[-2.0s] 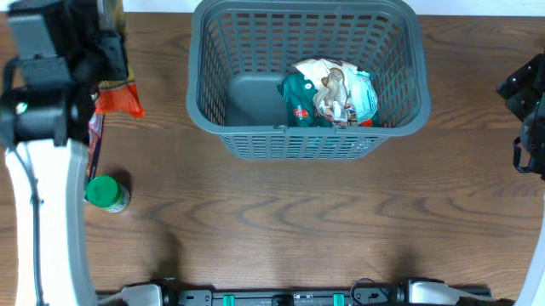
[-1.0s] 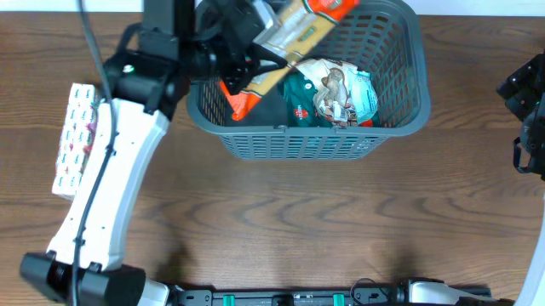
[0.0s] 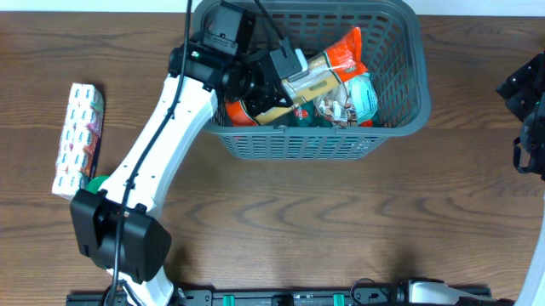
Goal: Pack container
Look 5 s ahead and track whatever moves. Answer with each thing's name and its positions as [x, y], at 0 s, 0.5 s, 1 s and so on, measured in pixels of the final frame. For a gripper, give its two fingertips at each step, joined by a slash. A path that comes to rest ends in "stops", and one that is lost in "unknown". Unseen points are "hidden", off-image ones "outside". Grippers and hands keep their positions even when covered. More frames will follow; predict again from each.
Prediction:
orange spaghetti packet: [296, 86] [307, 99] [299, 111] [293, 121] stops
multicolour tissue multipack: [78, 141] [78, 141] [78, 141] [78, 141] [78, 141] [78, 141] [78, 141] [78, 141] [78, 139] [77, 131] [61, 41]
white and brown food pouch: [329, 89] [329, 91] [301, 88] [279, 86] stops
robot's left gripper: [285, 90]/[285, 92] [296, 103]/[296, 105] [289, 67]/[303, 105] outside/[278, 26] outside/[65, 62] outside/[37, 94] [42, 115]/[87, 111] [64, 129]/[103, 127] [80, 135]/[83, 135] [80, 122]/[84, 121] outside

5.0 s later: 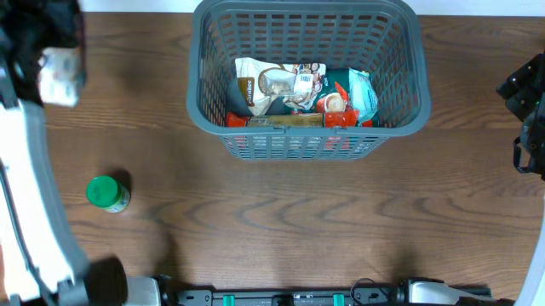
multicolour tissue multipack: [61, 41] [257, 36] [313, 76] [307, 85] [301, 94] [295, 104] stops
robot's left gripper: outside [259, 24]/[263, 29] [321, 71]/[323, 75] [310, 81]/[312, 88] [297, 45]/[317, 89] [145, 65]/[197, 92] [68, 129]/[129, 122] [79, 184]/[129, 165] [69, 216]/[109, 184] [85, 210]/[121, 181] [85, 204]/[119, 174]

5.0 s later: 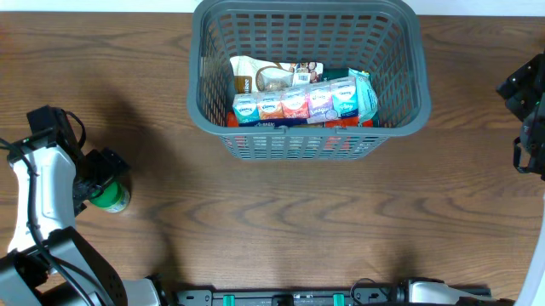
small jar with green lid: [108, 194] [108, 194] [108, 194] [110, 192] [113, 194] [96, 122] [181, 43] [223, 84] [246, 111] [245, 112] [247, 116]
robot's left gripper: [85, 204]/[119, 174] [87, 205]/[121, 175] [96, 213]/[129, 185] [100, 209]/[127, 186] [105, 206]/[124, 189] [84, 123]/[106, 107] [172, 40]/[201, 44] [256, 77]/[280, 91] [244, 90]/[267, 101] [238, 97]/[261, 108] [234, 92]/[266, 109]

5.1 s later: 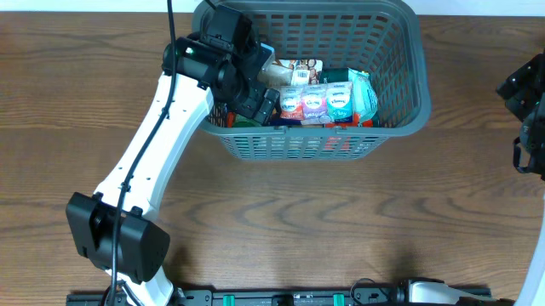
robot's left gripper: [233, 91]/[270, 110] [234, 63]/[275, 85] [108, 66]/[171, 65] [39, 83]/[108, 64] [39, 83]/[109, 64] outside/[74, 78] outside/[46, 147] [68, 187]/[118, 161] [100, 199]/[143, 178] [110, 204]/[150, 184] [116, 207]/[155, 188]

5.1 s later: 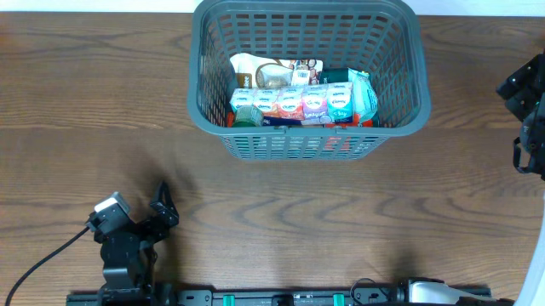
robot's left gripper: [117, 208]/[156, 189] [120, 195]/[164, 184] [121, 185]/[169, 183] [120, 180]/[169, 179] [110, 180]/[158, 170] [100, 172]/[149, 161] [110, 183]/[157, 172] stops
robot's right gripper: [537, 77]/outside [537, 77]/outside [537, 77]/outside [537, 77]/outside [537, 77]/outside [537, 77]/outside [537, 77]/outside [537, 77]/outside [538, 73]/outside outside [494, 139]/[517, 172]

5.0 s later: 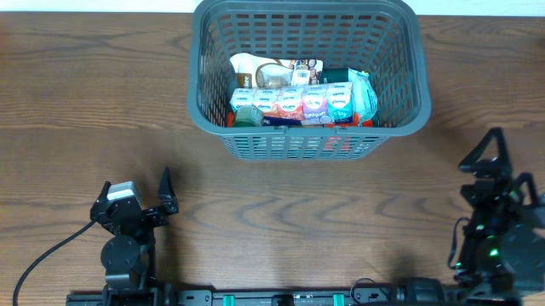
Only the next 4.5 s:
robot's right gripper: [497, 136]/[520, 170] [454, 152]/[483, 175] [422, 155]/[465, 168] [400, 164]/[442, 172] [389, 170]/[435, 170] stops

